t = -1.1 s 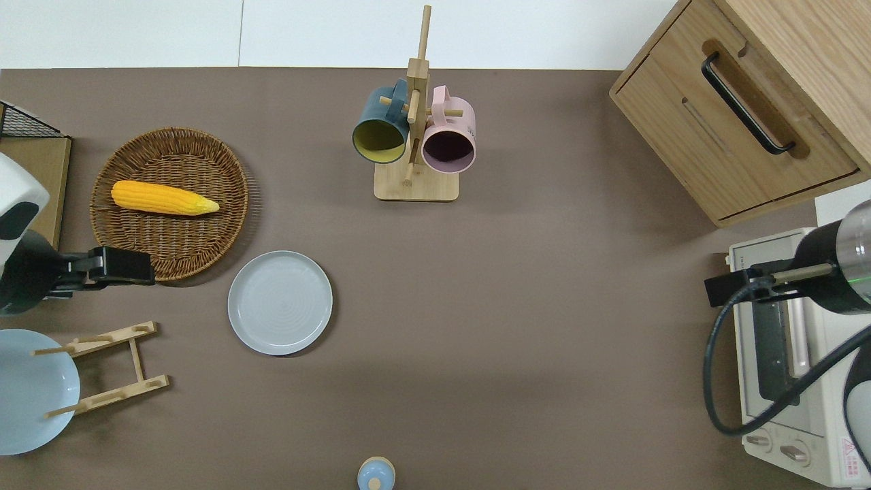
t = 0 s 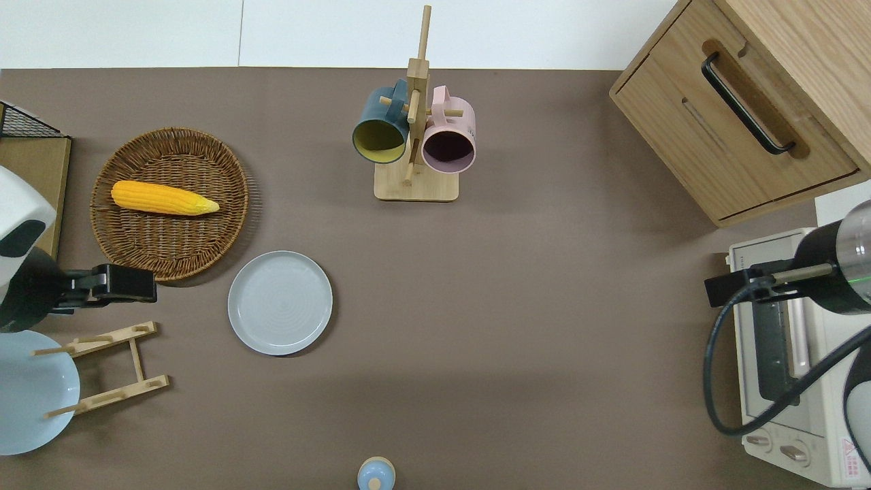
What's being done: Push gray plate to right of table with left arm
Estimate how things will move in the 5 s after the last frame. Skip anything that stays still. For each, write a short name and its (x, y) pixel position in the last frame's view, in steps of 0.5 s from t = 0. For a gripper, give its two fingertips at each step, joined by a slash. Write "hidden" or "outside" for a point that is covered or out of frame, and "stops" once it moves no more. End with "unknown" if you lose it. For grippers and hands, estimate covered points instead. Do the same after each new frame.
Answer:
gray plate: (280, 302) (280, 302) (280, 302) (280, 302) (280, 302) (336, 312) (391, 322) (447, 332) (505, 340) (529, 340) (533, 339)
left gripper: (154, 276)/(157, 297) (156, 278)/(158, 298) (186, 280)/(188, 298) (217, 290)/(218, 307) (248, 299)/(248, 316) (305, 310)/(306, 325) (362, 321)/(364, 333) (420, 332)/(423, 343) (480, 345)/(484, 356) (506, 344)/(510, 355) (513, 341)/(517, 351)

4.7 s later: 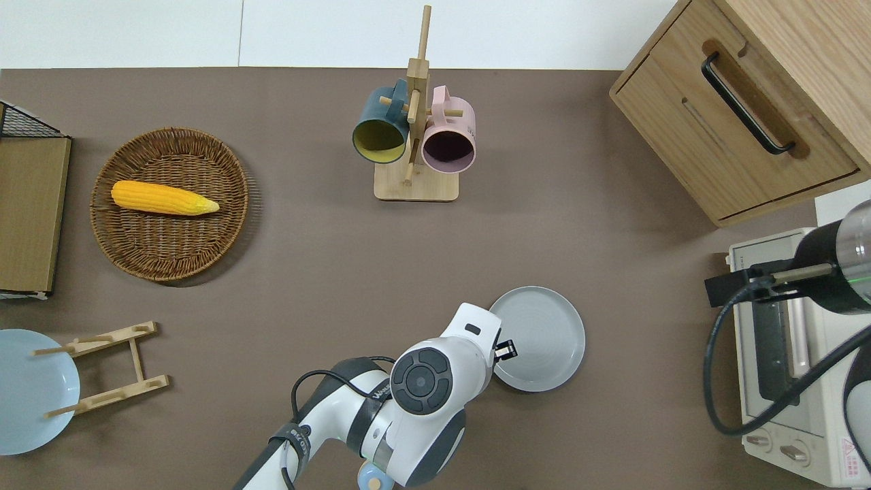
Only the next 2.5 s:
left gripper: (512, 343)/(516, 354) (514, 338)/(518, 349) (434, 303)/(436, 315) (357, 280)/(358, 294) (240, 265)/(238, 285) (168, 270)/(169, 293)

